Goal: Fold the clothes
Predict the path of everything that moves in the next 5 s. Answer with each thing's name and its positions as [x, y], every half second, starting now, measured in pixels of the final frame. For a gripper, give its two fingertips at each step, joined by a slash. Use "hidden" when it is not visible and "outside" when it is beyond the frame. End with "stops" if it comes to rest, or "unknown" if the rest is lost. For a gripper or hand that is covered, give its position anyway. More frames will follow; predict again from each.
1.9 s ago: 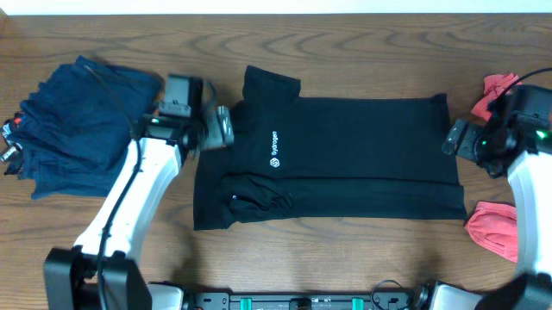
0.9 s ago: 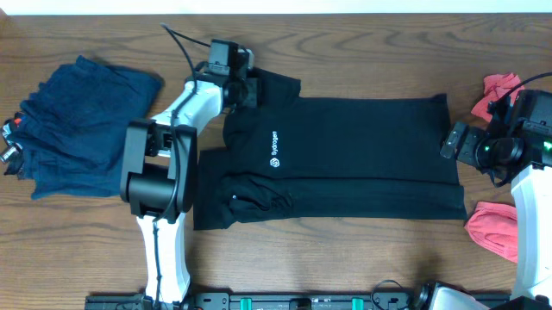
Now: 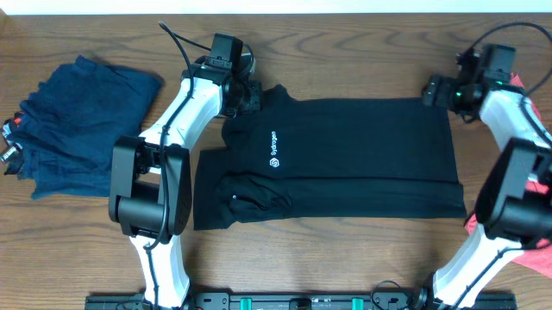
black t-shirt: [326, 160] [326, 160] [326, 161] [327, 166] [326, 177] [325, 188] [324, 191] [324, 191] [323, 191] [320, 189] [316, 188]
robot's left gripper: [258, 100]/[259, 100] [258, 101]/[259, 101] [258, 103]/[258, 103] [250, 112]/[251, 112] [235, 163]/[236, 163] [243, 183]/[244, 183] [229, 197]/[242, 197] [226, 191]/[244, 191] [227, 175]/[248, 175] stops
robot's right gripper: [423, 90]/[456, 99] [419, 90]/[445, 96] [434, 96]/[434, 96] [459, 106]/[459, 106] [470, 160]/[470, 160] [473, 169]/[473, 169] [474, 182]/[480, 183] [451, 177]/[482, 186] [432, 186]/[470, 199] [441, 196]/[441, 196] [464, 170]/[465, 170]

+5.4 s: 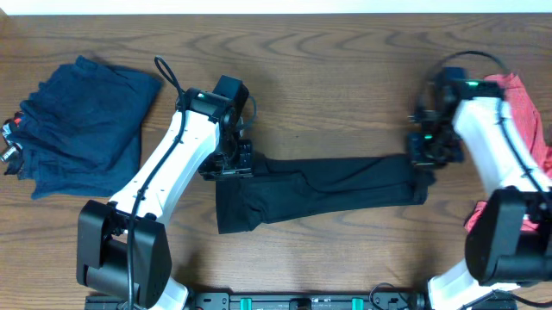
black t-shirt: [314, 187] [311, 188] [309, 189] [309, 189] [298, 186] [271, 179] [244, 172] [269, 175] [282, 176] stops
robot's left gripper: [228, 172]/[250, 172] [228, 172]/[251, 171] [225, 175]/[250, 175] [222, 185]/[255, 185] [225, 197]/[261, 199] [247, 195]/[249, 195] [180, 161]/[181, 161] [248, 157]/[250, 157] [285, 172]/[291, 174] [247, 116]/[273, 120] [218, 144]/[241, 143]
robot's right gripper: [414, 170]/[414, 170] [371, 184]/[372, 184] [354, 186]/[373, 178] [380, 176]/[406, 172] [380, 175]/[407, 171] [380, 175]/[407, 171] [391, 172]/[418, 170] [396, 171]/[423, 170] [396, 171]/[423, 170] [373, 168]/[397, 165] [311, 168]/[328, 160]

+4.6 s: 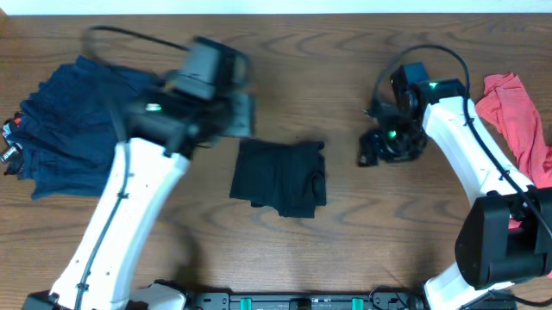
black t-shirt: [280, 177] [280, 177] [292, 173] [288, 177] [285, 180] [287, 165] [292, 155] [294, 155] [294, 154] [266, 130] [138, 58]
robot's left gripper: [221, 108]/[248, 109] [221, 154]/[244, 152] [236, 187]/[257, 185] [224, 171]/[254, 167] [230, 151]/[260, 148] [223, 163]/[246, 160] [223, 177]/[248, 169] [244, 125]/[276, 126] [279, 141]/[301, 146] [276, 116]/[277, 116] [109, 42]/[111, 41]
robot's right gripper: [354, 162]/[377, 159] [306, 174]/[319, 167] [341, 152]/[343, 152] [332, 154]/[341, 152] [287, 183]/[292, 181] [292, 193]/[298, 191] [337, 141]/[353, 136] [348, 135]/[367, 129] [351, 142]/[370, 137] stops

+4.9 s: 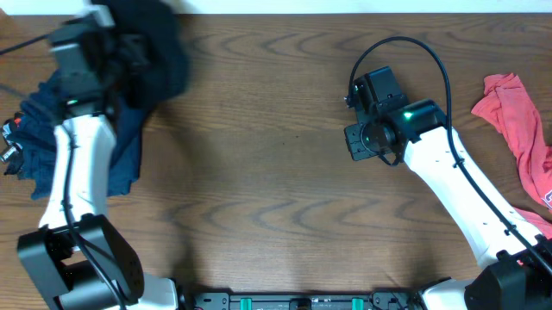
black t-shirt: [148, 50] [95, 90] [80, 99] [75, 100] [70, 98] [75, 97] stops
robot's left gripper: [133, 37]/[135, 36] [48, 87]/[65, 69] outside/[12, 44] [92, 109]/[115, 81] [106, 119]/[122, 94] [156, 68]/[187, 61] [174, 144]/[215, 139] [131, 166]/[183, 162] [110, 196]/[164, 189] stops
robot's right gripper: [353, 144]/[370, 139] [353, 145]/[370, 140] [353, 145]/[370, 140] [353, 145]/[370, 140] [353, 145]/[371, 140] [344, 124]/[387, 119] [396, 113]/[440, 122] [420, 158]/[471, 166] [419, 210]/[469, 220] [420, 205]/[470, 214] [419, 171]/[473, 168]

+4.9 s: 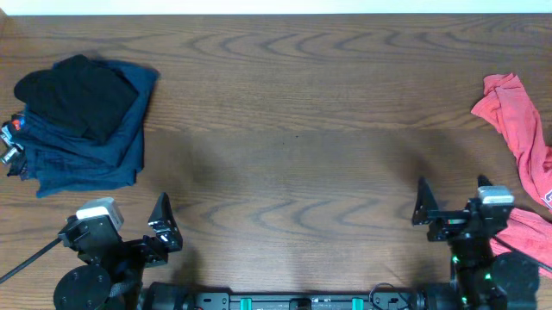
robot's left gripper: [111, 196]/[164, 190] [111, 196]/[164, 190] [111, 196]/[164, 190] [111, 196]/[164, 190] [121, 195]/[171, 188] [141, 172]/[185, 165] [150, 174]/[193, 169] stops
robot's right gripper: [421, 176]/[476, 173] [402, 173]/[451, 169] stops

